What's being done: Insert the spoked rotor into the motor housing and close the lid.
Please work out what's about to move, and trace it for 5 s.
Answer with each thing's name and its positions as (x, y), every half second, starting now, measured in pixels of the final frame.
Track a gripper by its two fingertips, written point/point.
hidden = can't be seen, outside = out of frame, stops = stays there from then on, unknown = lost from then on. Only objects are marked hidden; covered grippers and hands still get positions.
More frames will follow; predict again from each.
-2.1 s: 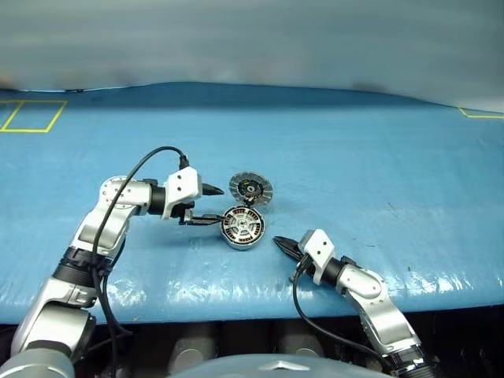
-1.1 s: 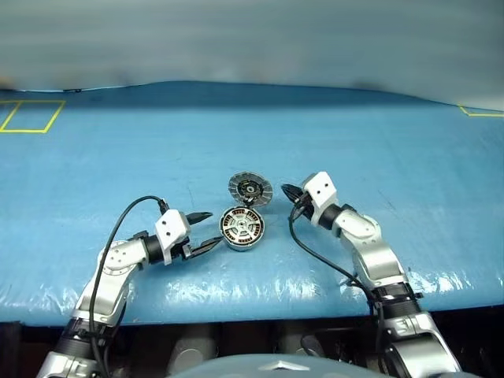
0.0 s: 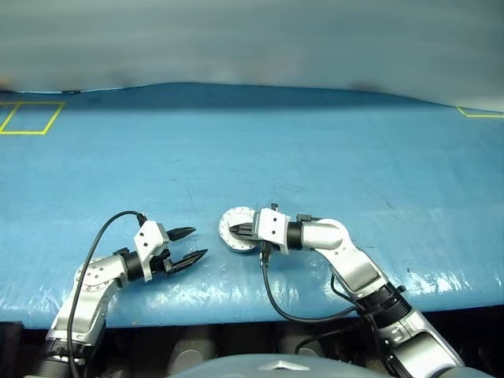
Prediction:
left gripper: (196, 229)/(208, 250) (204, 228)/(216, 250) (208, 228)/(219, 250) stops
right gripper: (228, 230)/(230, 228) (230, 229)/(239, 211) (231, 233)/(242, 208) (230, 235)/(241, 210) (229, 235)/(240, 210) (228, 236)/(239, 210) (225, 234)/(232, 217) (223, 239)/(235, 212) stops

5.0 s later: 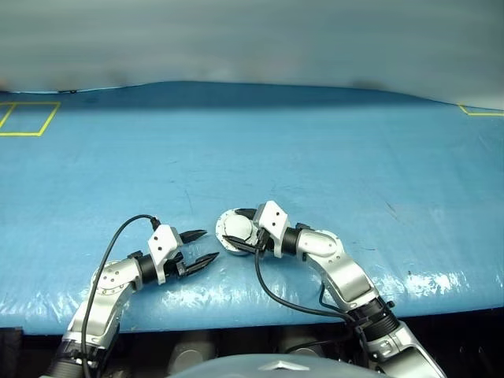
round silver motor housing: (238, 234) (240, 234) (240, 234) (240, 234) (241, 233) (242, 233) (245, 234) (250, 233) (248, 232) (247, 222) (247, 213)
round silver motor lid: (238, 230) (240, 230) (240, 230) (240, 230) (241, 229) (242, 229) (245, 229) (250, 229) (248, 228) (247, 219) (247, 209)
left gripper: (207, 232)/(220, 253) (207, 232)/(220, 253) (207, 232)/(220, 253) (208, 228)/(221, 248) (216, 223)/(220, 228) (224, 224)/(226, 227) (228, 226)/(230, 228) (234, 228)/(235, 230) (233, 229)/(235, 232) (224, 220)/(227, 222) (215, 211)/(220, 213)
right gripper: (222, 236)/(235, 211) (224, 237)/(235, 212) (225, 238)/(235, 212) (225, 237)/(235, 211) (225, 236)/(235, 211) (226, 236)/(237, 211) (232, 235)/(249, 207) (261, 239)/(278, 230) (254, 235)/(259, 241) (257, 223)/(261, 230) (259, 211)/(263, 219)

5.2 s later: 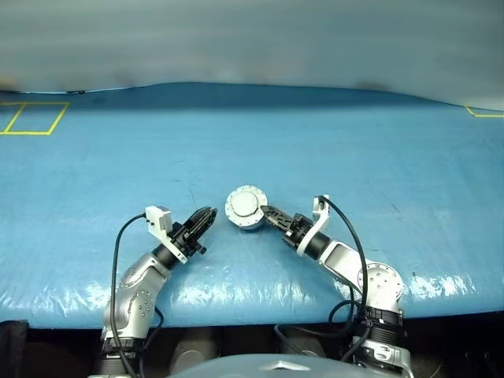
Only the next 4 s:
round silver motor housing: (247, 209) (240, 179) (219, 187) (203, 190) (187, 192) (155, 173) (164, 174) (166, 178) (169, 182)
round silver motor lid: (247, 205) (240, 175) (218, 184) (203, 187) (187, 188) (155, 169) (164, 169) (166, 174) (169, 177)
left gripper: (211, 207)/(217, 209) (219, 191)/(220, 196) (222, 181)/(220, 193) (205, 179)/(204, 190) (186, 179)/(187, 189) (153, 160)/(154, 169) (169, 166)/(175, 176) (185, 186)/(203, 197) (209, 209)/(234, 231)
right gripper: (261, 206)/(264, 215) (256, 178)/(260, 188) (236, 185)/(241, 196) (242, 180)/(245, 190) (251, 172)/(254, 180) (261, 183)/(263, 191) (258, 191)/(264, 196) (261, 199)/(273, 197) (269, 222)/(285, 208)

